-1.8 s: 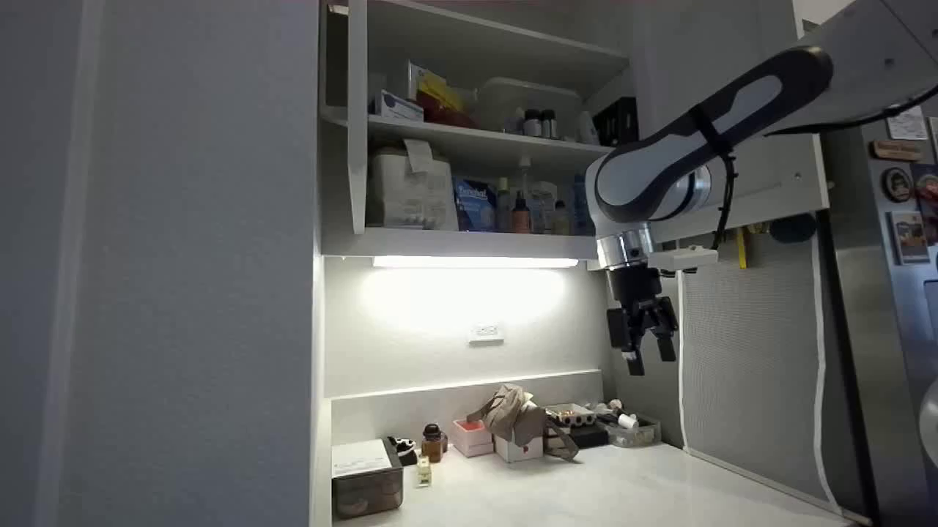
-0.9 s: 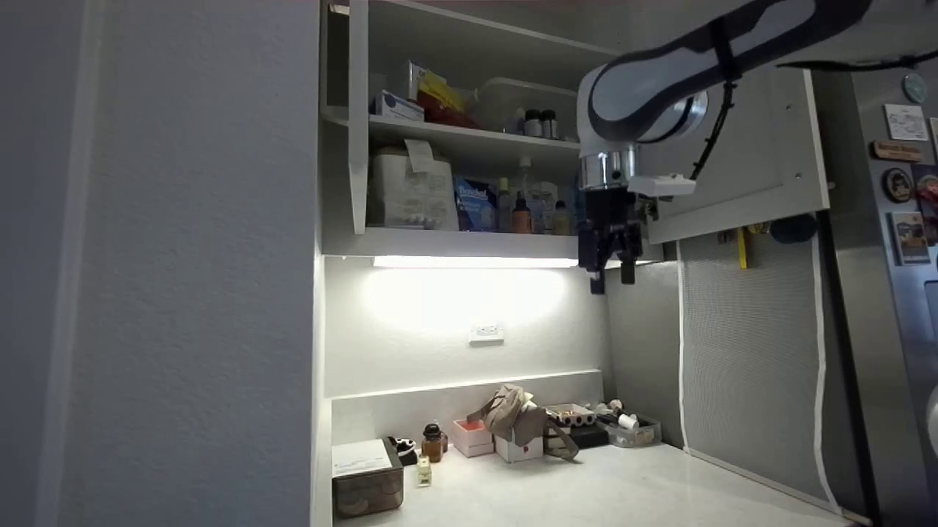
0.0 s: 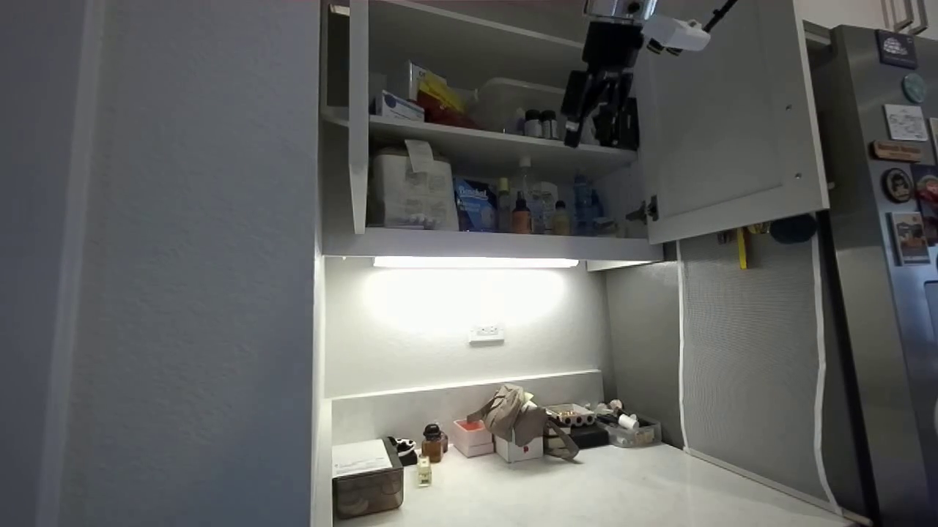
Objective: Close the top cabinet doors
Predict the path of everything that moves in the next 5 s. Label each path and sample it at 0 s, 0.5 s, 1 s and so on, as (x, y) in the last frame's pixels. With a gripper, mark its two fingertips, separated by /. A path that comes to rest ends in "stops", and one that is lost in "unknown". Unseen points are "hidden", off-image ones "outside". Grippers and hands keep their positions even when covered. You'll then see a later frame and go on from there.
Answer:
white cabinet door: (359, 105) (359, 105) (359, 105) (359, 105) (359, 105) (359, 105) (359, 105) (359, 105) (365, 105) (379, 104) (393, 103)
gripper: (598, 141)/(571, 147) (564, 62)/(535, 60) (498, 15)/outside outside outside outside outside outside outside outside outside

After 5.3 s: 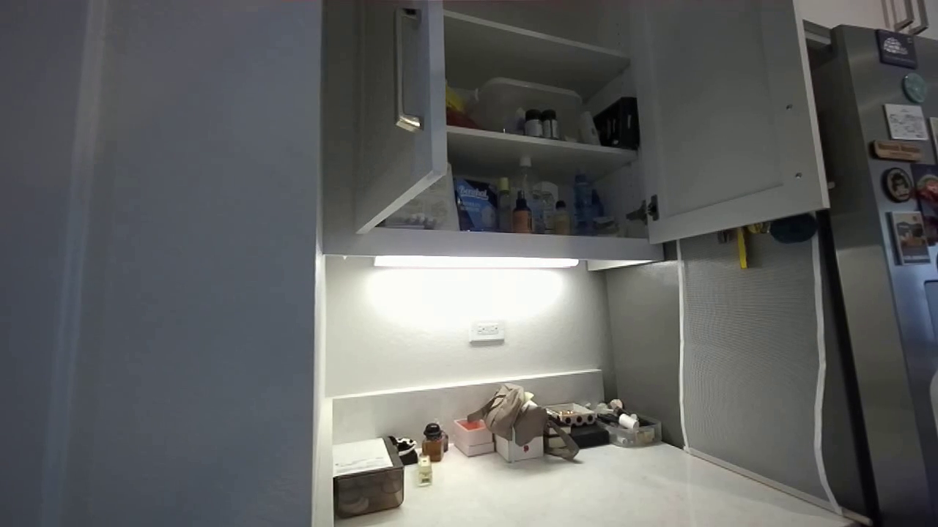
white cabinet door: (400, 102) (427, 106) (448, 110) stops
gripper: outside outside (548, 61)/(547, 60) (570, 121)/(557, 123) (596, 99)/(568, 104) (613, 78)/(597, 74) (611, 33)/(607, 29) (538, 23)/(537, 24) (487, 70)/(487, 70) (491, 83)/(491, 83) (509, 102)/(509, 102)

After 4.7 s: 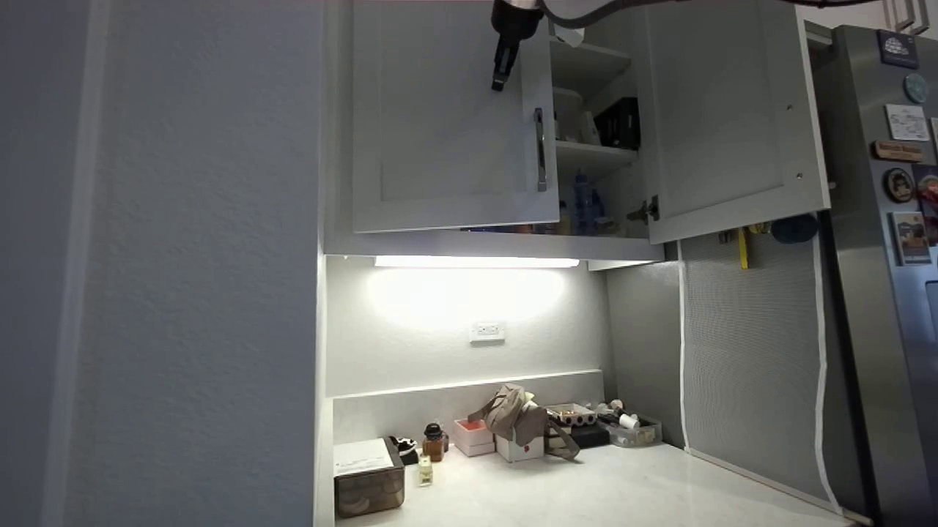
gripper: (496, 87)/(496, 87) (511, 112)/(511, 112) (503, 123)/(503, 123) (500, 127)/(500, 127) (494, 135)/(494, 135) (486, 133)/(486, 133) (517, 105)/(517, 105) (566, 92)/(566, 92) (617, 105)/(616, 105) (660, 155)/(659, 155) (720, 185)/(720, 185)

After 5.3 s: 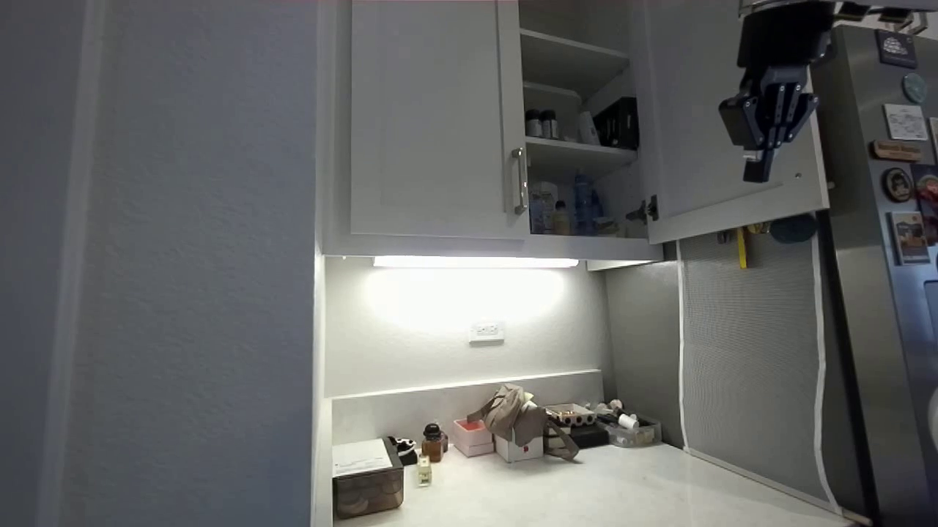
white cabinet door: (727, 113) (727, 113) (727, 113) (727, 113) (727, 113) (727, 113) (727, 113) (726, 113) (719, 112) (694, 111) (657, 113)
gripper: (751, 181)/(751, 181) (795, 172)/(794, 172) (823, 171)/(792, 176) (842, 147)/(788, 166) (879, 125)/(824, 155) (910, 100)/(851, 135) (901, 96)/(845, 127) (855, 120)/(807, 146) (796, 133)/(758, 155) (734, 138)/(716, 148) (668, 141)/(636, 155)

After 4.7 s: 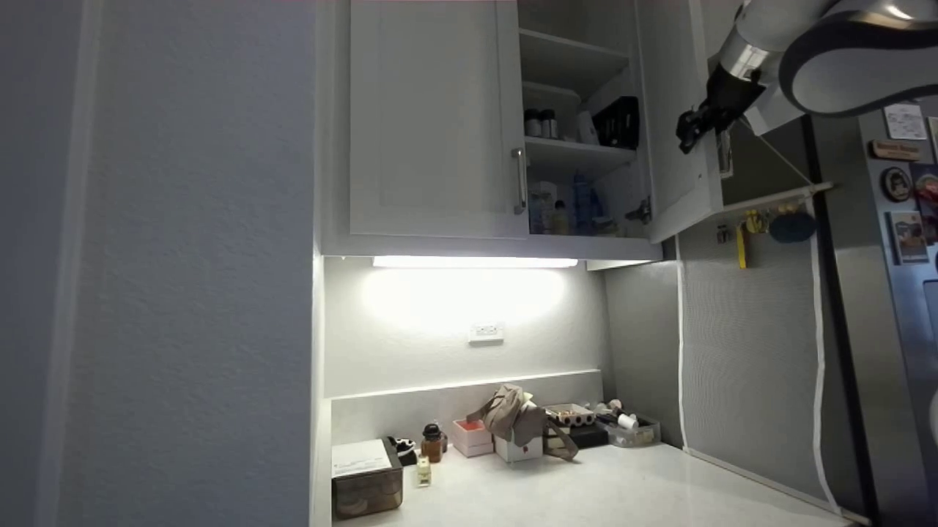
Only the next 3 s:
white cabinet door: (679, 111) (637, 114) (617, 116) (599, 119) (595, 120) stops
gripper: (705, 138)/(683, 149) (638, 149)/(603, 158) (590, 163)/(560, 160) (593, 157)/(565, 150) (646, 131)/(619, 129) (665, 128)/(653, 133) (633, 148)/(633, 148)

